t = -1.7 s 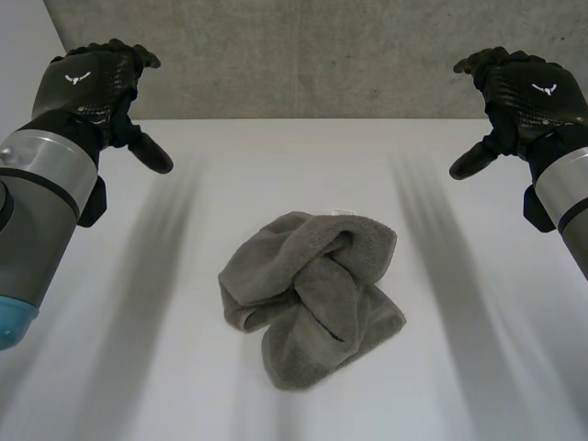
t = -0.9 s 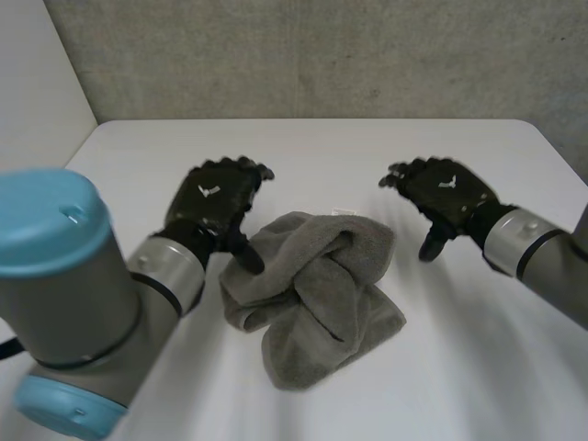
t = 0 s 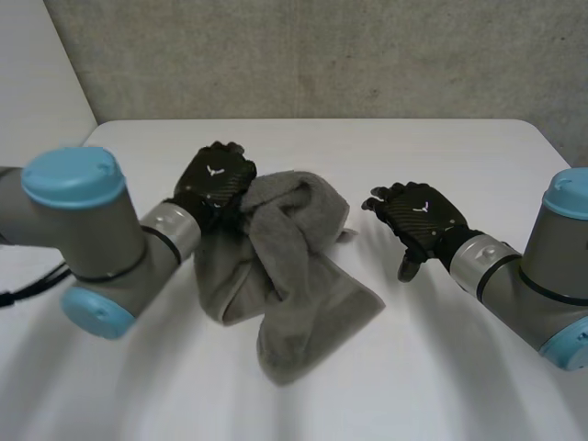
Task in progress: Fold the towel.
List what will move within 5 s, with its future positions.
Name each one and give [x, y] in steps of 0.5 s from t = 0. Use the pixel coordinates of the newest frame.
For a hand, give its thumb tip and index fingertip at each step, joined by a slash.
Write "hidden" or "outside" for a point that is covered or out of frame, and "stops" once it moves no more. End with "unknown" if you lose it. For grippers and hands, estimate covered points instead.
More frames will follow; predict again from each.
gray towel: [280, 271] [277, 273] [274, 274] [274, 274] [271, 243] [271, 234] [278, 250] [277, 262] [276, 266] [275, 263] [280, 261]
left robot hand: [241, 220]/[251, 176] [260, 280]/[282, 207] [275, 330]/[307, 241] [274, 344]/[303, 291] [233, 293]/[250, 257] [183, 262]/[200, 209] [164, 265]/[185, 199] [158, 300]/[188, 229] [158, 311]/[189, 241] [163, 290]/[186, 246] [164, 271]/[181, 244]
right robot hand: [404, 277]/[364, 207] [391, 260]/[355, 189] [373, 246]/[343, 181] [335, 248]/[317, 206] [375, 198]/[364, 183] [438, 210]/[425, 180] [445, 252]/[426, 204] [414, 297]/[378, 247] [402, 318]/[359, 270] [402, 315]/[369, 282] [420, 301]/[395, 280]

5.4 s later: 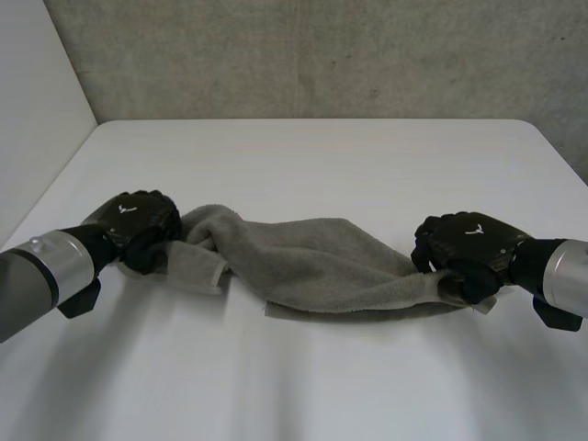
gray towel: [289, 262] [284, 152] [302, 177] [309, 252] [298, 264] [296, 264] [297, 261] [305, 262] [317, 266] [319, 266] [318, 273]
left robot hand: [162, 259]/[175, 237] [126, 118]/[139, 101] [142, 142]/[151, 124] [173, 248]/[185, 201] [192, 304]/[212, 221] [220, 357]/[241, 283] [216, 340]/[230, 298] [206, 308]/[215, 280] [194, 273]/[200, 244] [191, 248]/[194, 224] [187, 268]/[194, 246]
right robot hand: [444, 286]/[422, 268] [474, 119]/[457, 104] [484, 149]/[473, 132] [461, 245]/[449, 228] [444, 255]/[430, 238] [443, 261]/[428, 244] [445, 264]/[431, 247] [445, 283]/[426, 258] [443, 314]/[415, 274] [440, 343]/[406, 292] [447, 339]/[417, 302]

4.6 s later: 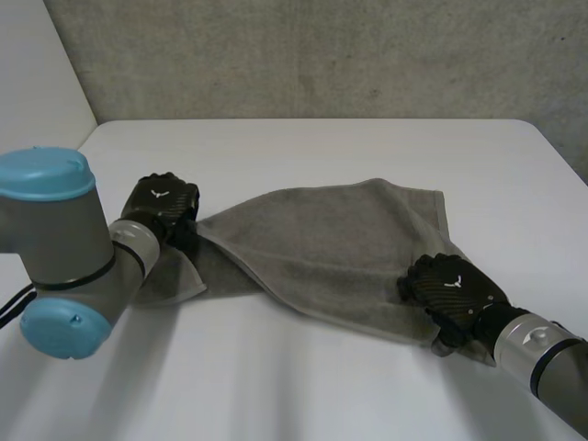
gray towel: [319, 266] [318, 274] [315, 240] [289, 89] [313, 212] [326, 245] [328, 251] [329, 254] [329, 255] [328, 250] [325, 236]
left robot hand: [190, 243]/[193, 220] [186, 275]/[194, 252] [169, 240]/[182, 222] [123, 33]/[137, 22] [171, 217]/[183, 195] [192, 256]/[205, 234] [205, 257]/[220, 235] [208, 257]/[223, 235] [205, 257]/[220, 234] [194, 255]/[208, 232] [166, 252]/[178, 233]
right robot hand: [439, 349]/[404, 296] [449, 337]/[420, 303] [470, 262]/[448, 247] [495, 51]/[482, 39] [476, 216]/[461, 198] [473, 253]/[452, 217] [465, 264]/[439, 204] [449, 279]/[429, 226] [448, 290]/[438, 251] [478, 281]/[474, 257] [504, 246]/[492, 233]

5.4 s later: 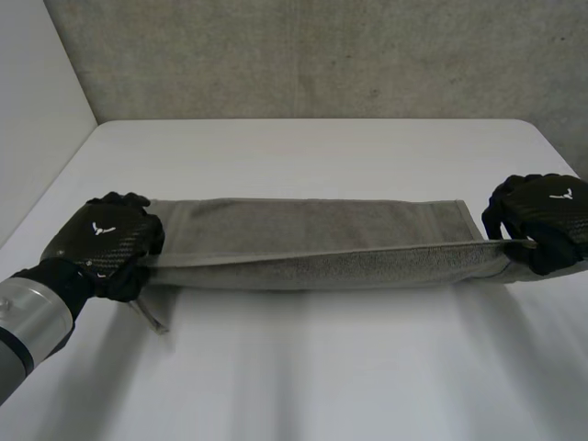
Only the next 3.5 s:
gray towel: [319, 244] [312, 264] [312, 257] [310, 251] [307, 256] [305, 240] [310, 244] [316, 252]
left robot hand: [147, 274]/[157, 252] [146, 308]/[156, 283] [122, 293]/[125, 270] [97, 257]/[104, 237] [81, 272]/[91, 241] [71, 243]/[79, 222] [100, 235]/[109, 217] [139, 233]/[151, 215]
right robot hand: [509, 250]/[494, 237] [491, 274]/[477, 262] [496, 261]/[483, 250] [500, 236]/[487, 224] [501, 241]/[487, 228] [520, 220]/[505, 205] [504, 217]/[490, 202] [479, 218]/[466, 203]

